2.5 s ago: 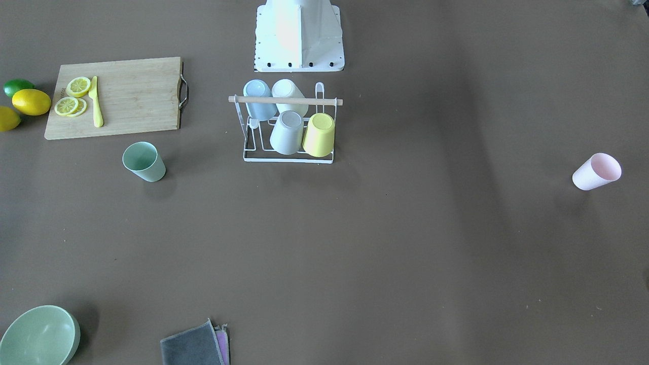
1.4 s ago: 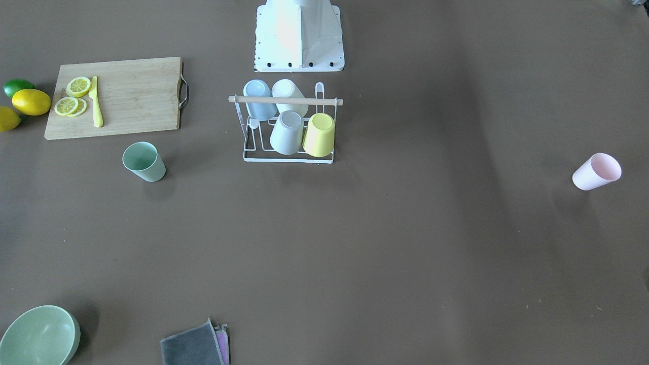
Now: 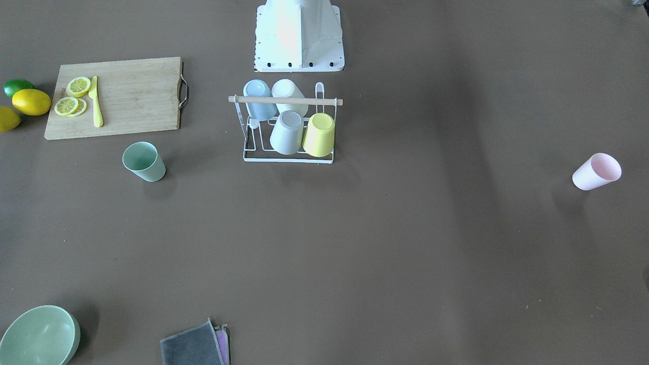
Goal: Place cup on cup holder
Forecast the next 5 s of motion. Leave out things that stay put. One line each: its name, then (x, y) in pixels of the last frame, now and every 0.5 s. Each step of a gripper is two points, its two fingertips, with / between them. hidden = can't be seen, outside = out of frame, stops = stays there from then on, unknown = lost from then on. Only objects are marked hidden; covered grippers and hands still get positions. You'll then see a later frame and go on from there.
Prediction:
robot's left gripper: outside outside outside outside/(623, 131) (646, 158)/(603, 140) (642, 165)/(605, 142) (626, 178)/(600, 149) (605, 181)/(585, 151) (600, 185)/(582, 155) (594, 186)/(579, 155) (594, 183)/(580, 153)
robot's right gripper: outside outside outside outside outside (41, 171)/outside (66, 171)/(18, 189) (85, 171)/(38, 191) (116, 168)/(70, 186) (139, 176)/(96, 193) (151, 182)/(110, 198)

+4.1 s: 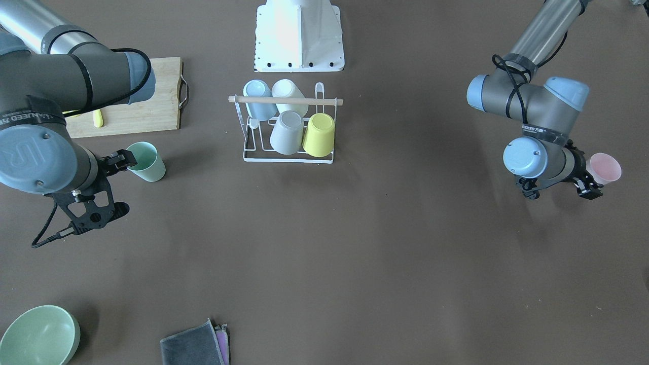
pink cup: (596, 171) (596, 171) (596, 171) (596, 171) (597, 171) (602, 170) (604, 172) (606, 173) (613, 178) (621, 183) (622, 188)
robot's left gripper: (599, 185)/(582, 155) (593, 185)/(579, 155) (595, 183)/(581, 153) (602, 187)/(587, 157) (605, 188)/(591, 158) (611, 187)/(597, 158) (615, 187)/(600, 158) (619, 189)/(604, 162) (620, 193)/(606, 170) (633, 196)/(615, 174) (643, 204)/(618, 181)
robot's right gripper: (121, 167)/(76, 185) (143, 179)/(100, 195) (152, 181)/(112, 197) (155, 172)/(117, 191) (153, 168)/(118, 190) (159, 165)/(125, 186) (164, 165)/(130, 184) (161, 163)/(126, 180) (161, 160)/(126, 175) stops

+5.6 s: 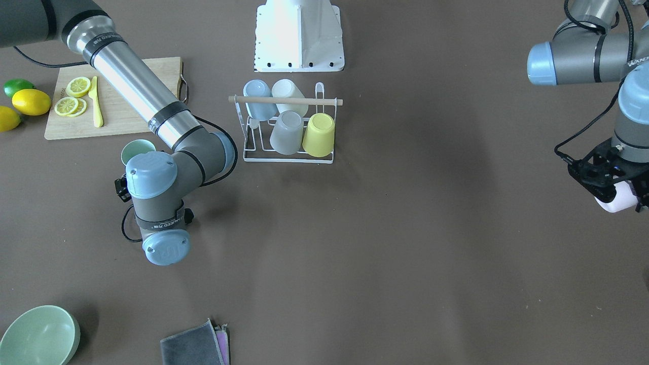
green cup: (142, 159) (141, 156) hidden hidden (164, 163) (176, 171) (189, 179) (178, 176) (189, 160) (213, 137) (233, 117)
pink cup: (621, 194) (617, 177) (597, 180) (576, 185) (517, 174) (478, 130) (442, 82) (387, 46) (355, 39) (335, 49) (319, 57)
robot's left gripper: (639, 208)/(612, 185) (639, 193)/(608, 172) (624, 195)/(591, 174) (590, 209)/(561, 186) (525, 200)/(503, 177) (482, 158)/(464, 139) (433, 98)/(421, 80) (374, 50)/(367, 29) (329, 56)/(325, 35) (310, 64)/(307, 46) (309, 69)/(308, 55)
robot's right gripper: (162, 153)/(130, 167) (156, 151)/(130, 163) (155, 148)/(131, 162) (156, 150)/(131, 168) (168, 145)/(143, 165) (181, 163)/(158, 187) (203, 166)/(181, 193) (189, 162)/(169, 192) (204, 161)/(186, 192) (241, 132)/(229, 162) (245, 104)/(236, 133)

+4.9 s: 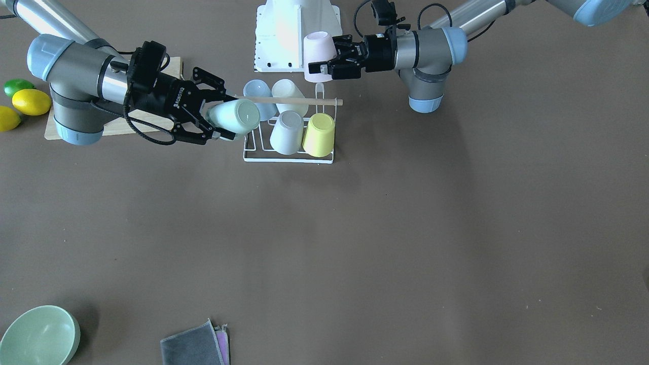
green cup: (232, 118) (238, 116) (243, 114) (247, 113) (252, 112) (252, 112) (250, 112) (246, 112) (249, 121) (252, 131) (253, 134)
pink cup: (319, 57) (318, 58) (316, 60) (315, 63) (314, 66) (315, 70) (315, 74) (314, 74) (316, 84) (317, 94) (318, 97)
robot's left gripper: (309, 68)/(307, 53) (309, 73)/(308, 58) (306, 72)/(305, 55) (305, 76)/(304, 59) (305, 78)/(304, 61) (305, 81)/(304, 64) (305, 86)/(303, 68) stops
robot's right gripper: (245, 108)/(237, 136) (251, 101)/(243, 128) (256, 105)/(248, 131) (263, 102)/(255, 129) (264, 102)/(257, 128) (263, 102)/(256, 128) (260, 102)/(253, 128) (258, 103)/(250, 129) (254, 98)/(244, 134) (241, 102)/(230, 138) (176, 122)/(161, 162)

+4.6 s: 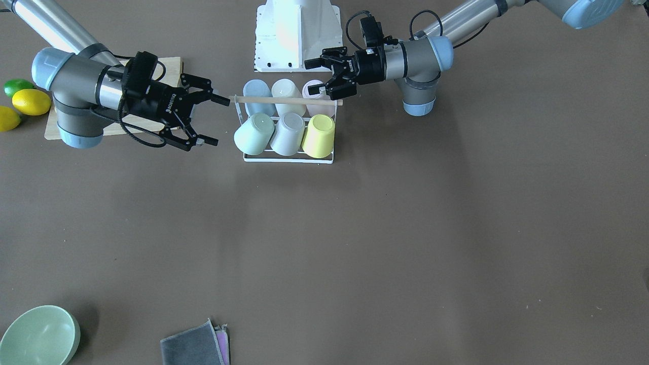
robot's left gripper: (308, 89)/(305, 66) (308, 89)/(305, 66) (305, 93)/(301, 68) (318, 127)/(308, 100) (369, 171)/(350, 144) (433, 191)/(406, 170) (469, 196)/(432, 180) (581, 193)/(534, 181) outside/(642, 154) outside outside
robot's right gripper: (229, 106)/(218, 143) (149, 128)/(132, 169) (33, 155)/(4, 191) outside outside outside outside outside outside outside outside

